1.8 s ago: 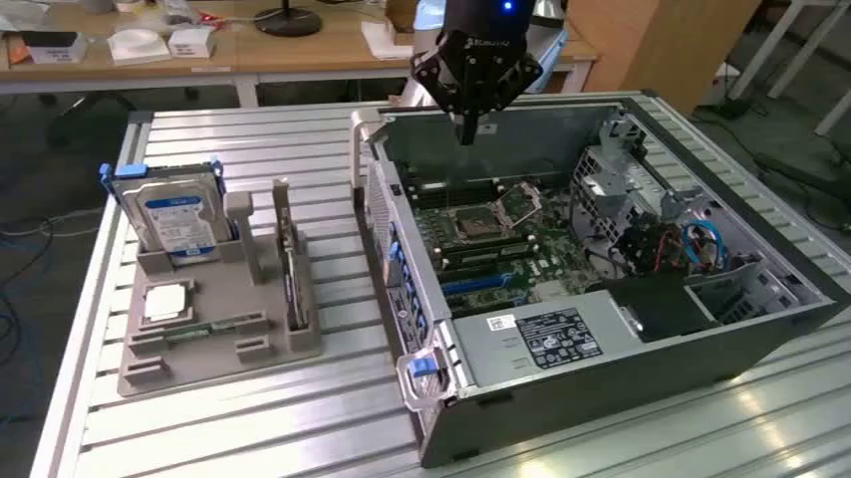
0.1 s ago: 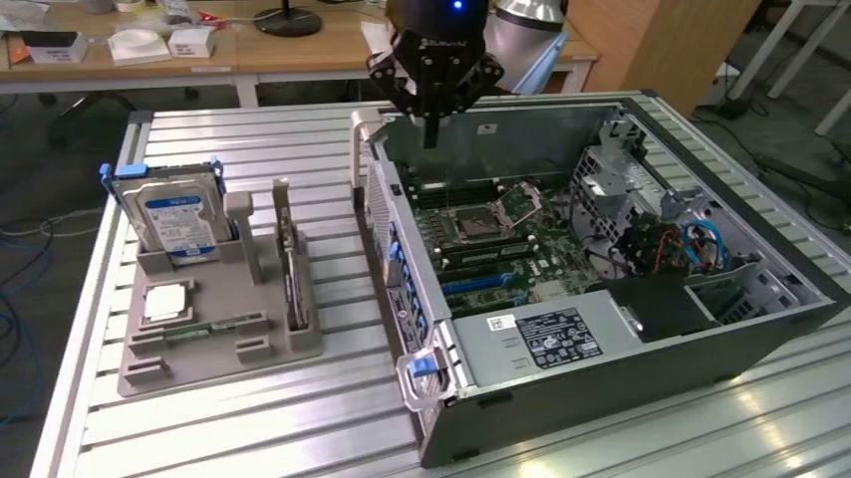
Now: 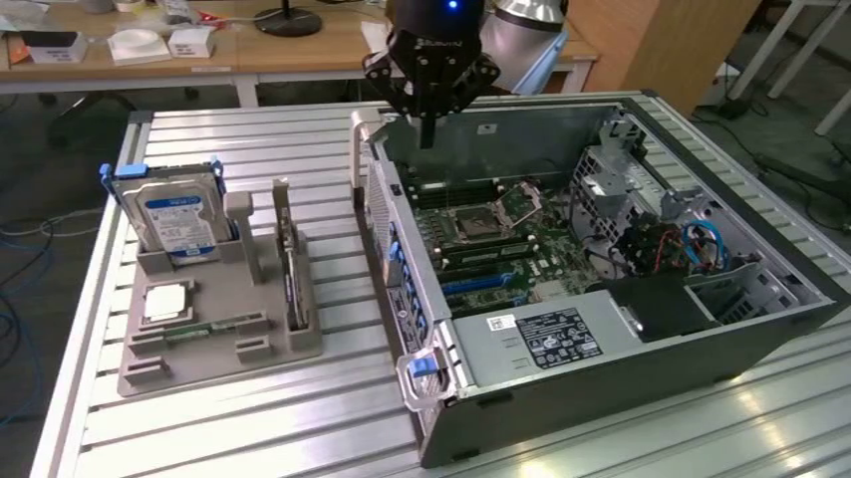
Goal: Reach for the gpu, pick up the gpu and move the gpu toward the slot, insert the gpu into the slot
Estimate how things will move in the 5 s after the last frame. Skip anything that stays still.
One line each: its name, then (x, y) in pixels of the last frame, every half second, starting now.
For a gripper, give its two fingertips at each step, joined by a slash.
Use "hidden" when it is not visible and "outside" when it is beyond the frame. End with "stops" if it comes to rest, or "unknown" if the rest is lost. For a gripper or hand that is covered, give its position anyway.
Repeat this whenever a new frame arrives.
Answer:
gripper: (424, 146)/(424, 146) (407, 148)/(406, 148) (390, 150)/(390, 150) (375, 151)/(375, 151) (360, 153)/(360, 153) (341, 155)/(341, 155) (323, 157)/(322, 157) (304, 159)/(303, 159) (285, 161)/(284, 161) (264, 164)/(263, 164) (258, 165)/(258, 165)

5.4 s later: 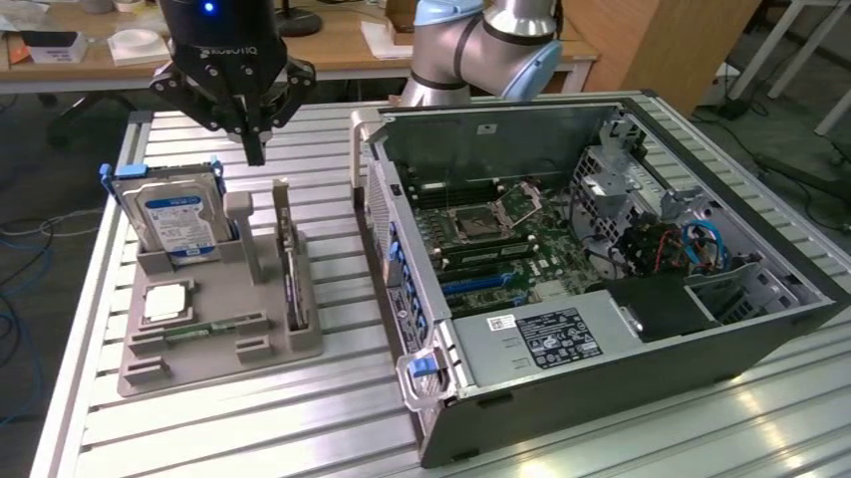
gripper: (258, 165)/(258, 165) (258, 165)/(258, 165) (260, 165)/(255, 165) (273, 164)/(242, 167) (277, 165)/(236, 170) (277, 173)/(237, 178) (277, 181)/(238, 186) (278, 190)/(239, 195) (280, 201)/(241, 207) (282, 215)/(243, 222) (286, 222)/(248, 228)

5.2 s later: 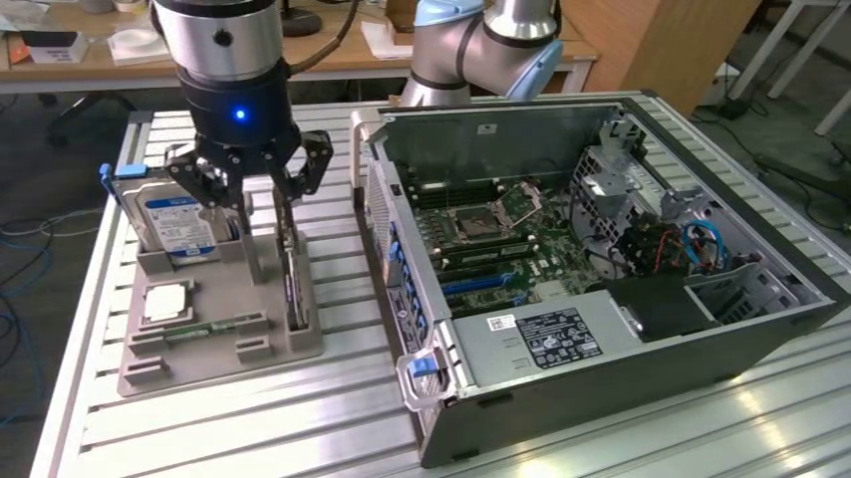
gripper: (287, 224)/(249, 230) (290, 231)/(253, 236) (292, 238)/(255, 243) (295, 244)/(258, 250) (299, 250)/(263, 256) (303, 256)/(267, 262) (304, 263)/(269, 269) (306, 270)/(271, 276) (307, 276)/(273, 281) stops

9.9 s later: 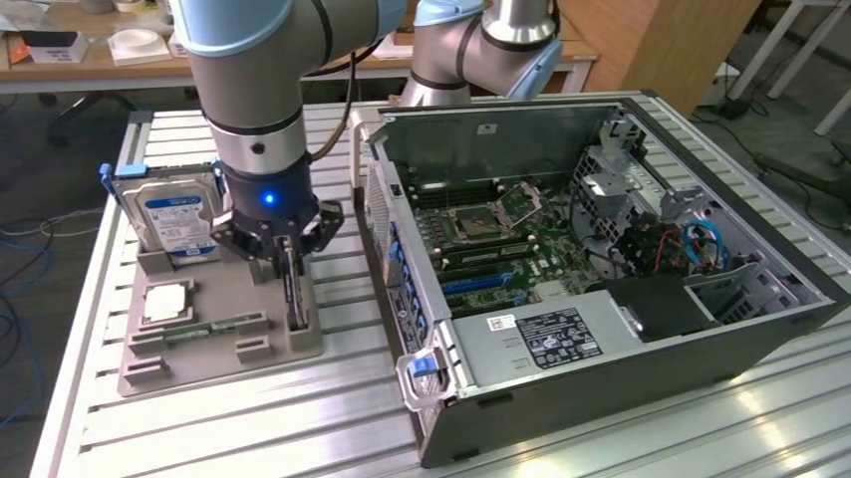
graphics card: (291, 270) (290, 270) (290, 270) (290, 269) (289, 267) (287, 260) (286, 254) (285, 244) (283, 234) (281, 219) (279, 204)
gripper: (304, 272)/(276, 275) (298, 273)/(283, 275) (297, 273)/(283, 275) (297, 273)/(283, 275) (297, 272)/(283, 274) (296, 264)/(282, 266) (295, 257)/(280, 259) (294, 251)/(279, 253) (292, 240)/(277, 242) (290, 226)/(274, 228) (288, 212)/(272, 213)

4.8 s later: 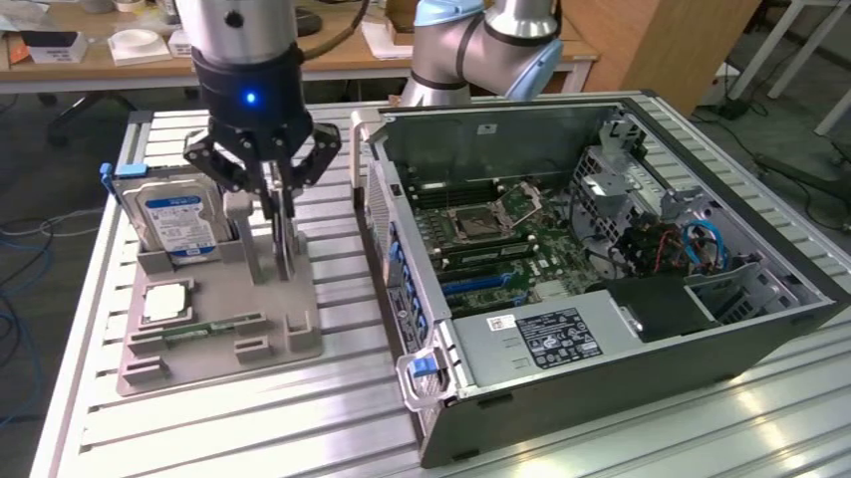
graphics card: (279, 210) (278, 196) (279, 184) (280, 178) (282, 171) (284, 164) (286, 157) (298, 152) (310, 147) (322, 142) (334, 137)
gripper: (289, 217)/(273, 219) (287, 202)/(271, 204) (287, 193)/(270, 194) (287, 180)/(269, 182) (287, 169)/(270, 171) (288, 158)/(270, 160) (295, 156)/(277, 157) (309, 154)/(291, 155) (316, 145)/(298, 146) (324, 137)/(305, 138) (338, 135)/(320, 136)

